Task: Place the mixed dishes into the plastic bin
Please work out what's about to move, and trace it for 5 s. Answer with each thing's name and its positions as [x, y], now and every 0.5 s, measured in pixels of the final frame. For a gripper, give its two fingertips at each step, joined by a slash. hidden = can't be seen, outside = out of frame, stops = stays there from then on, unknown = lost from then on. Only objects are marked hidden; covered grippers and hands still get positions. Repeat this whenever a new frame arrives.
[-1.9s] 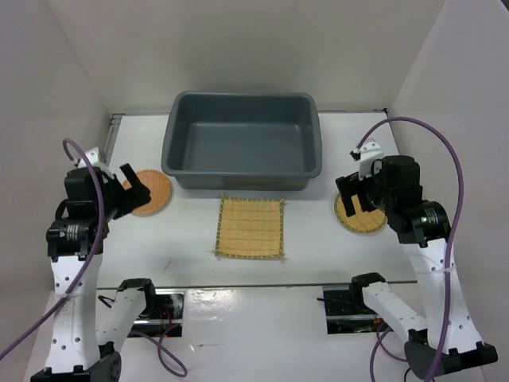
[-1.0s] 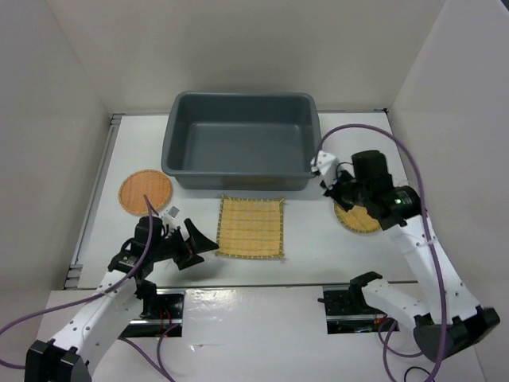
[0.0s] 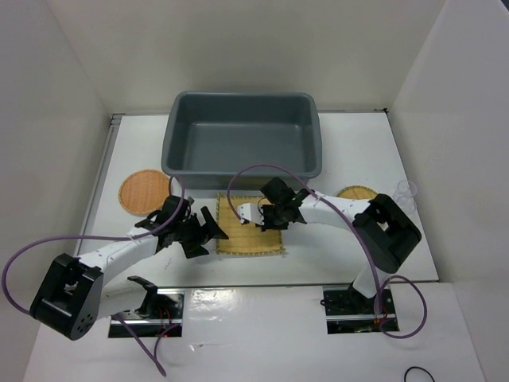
square bamboo tray: [250, 225] [247, 224] [268, 217] [264, 219] [264, 177] [264, 141] [270, 130] [278, 123] [274, 137] [272, 142] [272, 143]
robot's left gripper: [208, 251]/[227, 237] [220, 245]/[236, 231] [249, 238]/[249, 237] [244, 241]/[244, 241] [233, 208]/[233, 208] [238, 149]/[238, 149] [247, 124]/[247, 124] [256, 134]/[256, 134] [254, 148]/[254, 148] [236, 165]/[252, 151] [198, 107]/[224, 96]
robot's right gripper: [271, 225]/[271, 225] [268, 222]/[268, 222] [272, 217]/[272, 217] [285, 190]/[285, 190] [319, 186]/[342, 174] [339, 176]/[368, 168] [345, 188]/[373, 179] [344, 191]/[372, 182] [344, 191]/[372, 183] [343, 193]/[371, 184] [349, 227]/[367, 208]

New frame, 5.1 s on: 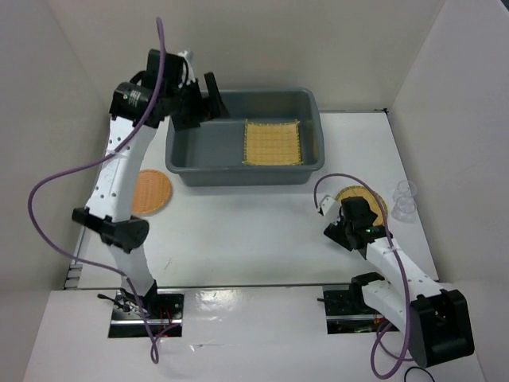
round yellow bamboo plate: [361, 209] [361, 209] [364, 200] [363, 197] [360, 195] hidden hidden [303, 137] [281, 142] [275, 141] [275, 141]
robot's left gripper: [199, 124]/[227, 115] [175, 198]/[198, 183] [170, 204]/[192, 188] [168, 210]/[189, 193] [168, 214]/[187, 197] [173, 212]/[192, 194] [177, 207]/[197, 190] [177, 208]/[197, 192] [174, 223]/[193, 206] [173, 231]/[191, 212] [173, 237]/[189, 218]
robot's right gripper: [349, 236]/[364, 216] [352, 232]/[364, 210] [351, 219]/[362, 198] [356, 210]/[356, 210] [348, 206]/[349, 205] [358, 198]/[359, 197] [368, 156]/[370, 155] [309, 140]/[309, 139] [275, 143]/[275, 142] [265, 150]/[265, 149] [268, 162]/[274, 146]

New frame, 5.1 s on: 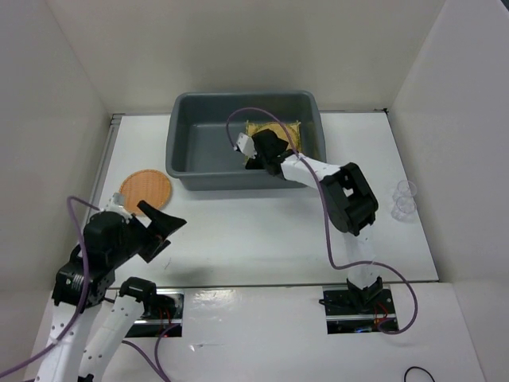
round orange woven plate: [145, 192] [145, 192] [145, 192] [145, 192] [145, 191] [147, 189] [126, 152] [158, 100] [242, 97] [280, 126] [278, 135]
robot's left gripper: [169, 239]/[184, 220] [134, 207]/[152, 181] [116, 211]/[126, 184] [121, 210]/[128, 185] [134, 225]/[139, 201] [142, 207]/[141, 202] [118, 184]/[118, 184] [148, 98]/[148, 98] [246, 97]/[246, 97] [267, 137]/[267, 137] [266, 144]/[267, 143]
robot's right gripper: [269, 166]/[279, 145] [280, 169]/[300, 146] [308, 196]/[333, 177] [310, 208]/[333, 189] [309, 210]/[331, 191] [307, 212]/[329, 193] [307, 212]/[329, 193] [309, 210]/[332, 191] [312, 207]/[337, 190] stops

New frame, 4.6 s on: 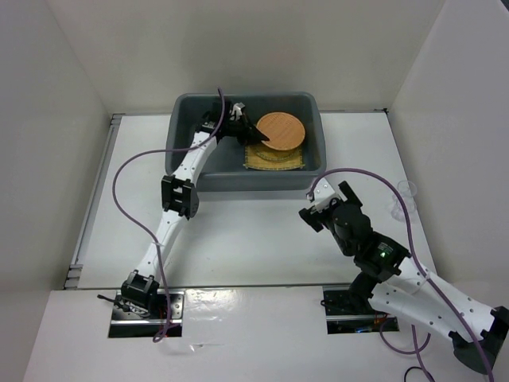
round orange woven plate: [280, 131] [278, 135] [271, 135] [270, 139] stops
robot's left gripper: [267, 140]/[267, 140] [265, 145]/[267, 142] [250, 138]/[263, 121] [227, 120]/[249, 109] [179, 143]/[205, 134] [157, 180]/[180, 168] [154, 180]/[176, 168] [152, 184]/[174, 171] [148, 194]/[171, 181] [151, 222]/[172, 205] [155, 233]/[175, 214]
robot's right gripper: [313, 206]/[339, 189] [314, 206]/[340, 189] [311, 208]/[336, 191] [324, 154]/[353, 142] [368, 175]/[392, 166] [385, 183]/[409, 177] [387, 190]/[396, 188] [384, 139]/[384, 139] [254, 76]/[254, 76] [233, 147]/[233, 147] [227, 144]/[235, 128]

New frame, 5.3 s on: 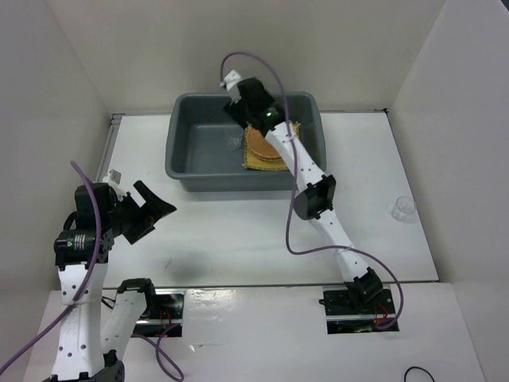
robot's left gripper: [154, 225]/[174, 207] [137, 223]/[163, 207] [141, 217]/[166, 202] [141, 216]/[166, 203] [140, 216]/[166, 203] [139, 216]/[165, 203] [138, 216]/[164, 202] [137, 231]/[162, 216] [137, 238]/[163, 222] stops
robot's right gripper: [245, 116]/[263, 99] [393, 108]/[422, 103] [378, 204]/[405, 196] [383, 203]/[410, 197] [382, 211]/[395, 209] [383, 165]/[386, 165] [273, 96]/[275, 94] [225, 161]/[226, 159] [235, 163]/[236, 162] stops

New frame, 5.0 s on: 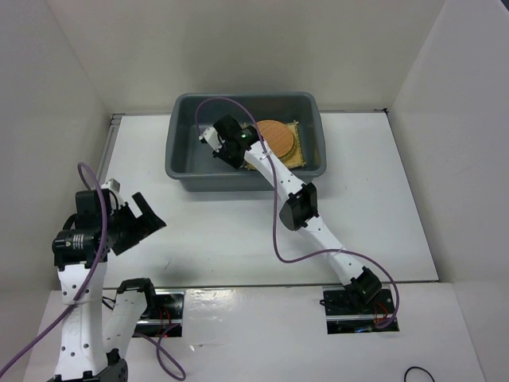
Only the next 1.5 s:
robot's left gripper: [138, 240]/[164, 223] [140, 239]/[165, 223] [137, 221]/[162, 206] [108, 184]/[135, 173]
robot's right gripper: [233, 167]/[235, 164] [227, 171]/[234, 157] [222, 119]/[241, 99] [310, 129]/[336, 117]

